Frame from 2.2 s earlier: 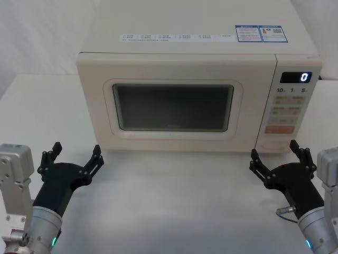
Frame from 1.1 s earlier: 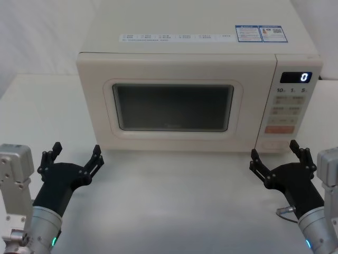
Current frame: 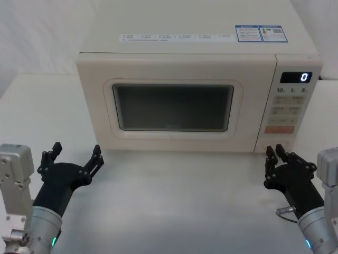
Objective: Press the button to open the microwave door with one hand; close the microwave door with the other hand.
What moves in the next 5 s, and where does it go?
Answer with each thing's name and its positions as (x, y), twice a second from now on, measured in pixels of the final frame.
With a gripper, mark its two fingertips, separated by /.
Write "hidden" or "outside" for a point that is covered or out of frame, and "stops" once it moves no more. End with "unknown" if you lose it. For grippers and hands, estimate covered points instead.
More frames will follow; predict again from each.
right gripper: (269, 148)/(278, 146) (272, 148)/(277, 147) (273, 146)/(277, 145) (278, 144)/(283, 144) (276, 144)/(280, 144) (271, 148)/(275, 147) (268, 147)/(273, 147) (271, 146)/(276, 146) (273, 145)/(277, 145) (273, 143)/(277, 143) (271, 141)/(276, 141)

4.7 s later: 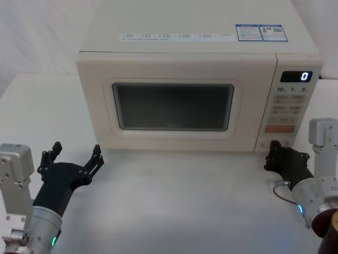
cream microwave door with window: (176, 101) (175, 101) (144, 129) (112, 158) (110, 158) (108, 159) stops
right gripper: (273, 142)/(277, 142) (270, 140)/(275, 140) (270, 141)/(275, 141) (269, 141)/(275, 141) (270, 142)/(275, 142) (271, 143)/(275, 143) (272, 143)/(276, 143) (274, 142)/(278, 142) (287, 142)/(291, 142) (300, 142)/(304, 141) (312, 143)/(316, 142)

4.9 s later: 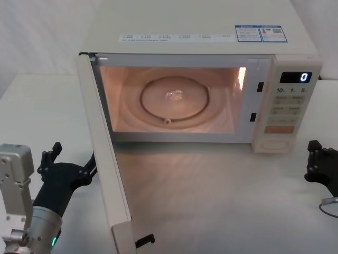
left gripper: (59, 144)/(97, 147) (59, 144)/(97, 147) (59, 144)/(97, 147) (59, 144)/(97, 147) (59, 144)/(96, 147) (62, 144)/(93, 147) (67, 145)/(87, 147) (73, 146)/(80, 147) (74, 147)/(79, 147) (74, 147)/(79, 147) (65, 147)/(69, 147)
right gripper: (311, 142)/(315, 142) (316, 144)/(321, 143) (307, 143)/(324, 141) (303, 144)/(329, 140) (299, 145)/(333, 140) stops

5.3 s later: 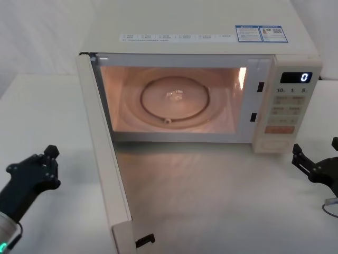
cream microwave door with window: (107, 159) (124, 156) (141, 153) (157, 149) (167, 140) (172, 131) (175, 124) (176, 118) (177, 112) (177, 107) (176, 104)
left gripper: (51, 147)/(55, 148) (83, 144)/(87, 145) (115, 141)/(119, 143) (147, 137)/(151, 140) (175, 132)/(179, 135) (188, 117)/(192, 120) (194, 103)/(198, 106) (203, 94)/(207, 97) (208, 89)/(212, 91) (206, 79)/(210, 81) (204, 73)/(208, 75)

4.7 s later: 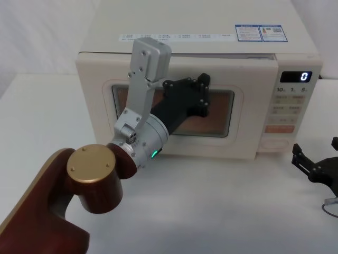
left gripper: (204, 75)/(209, 77) (204, 72)/(208, 75) (207, 81)/(211, 83) (209, 93)/(213, 95) (179, 113)/(183, 115) (127, 130)/(131, 132) (104, 137)/(108, 138) (81, 144)/(85, 145) (66, 148)/(73, 149) (62, 147)/(79, 148) (54, 146)/(87, 148)

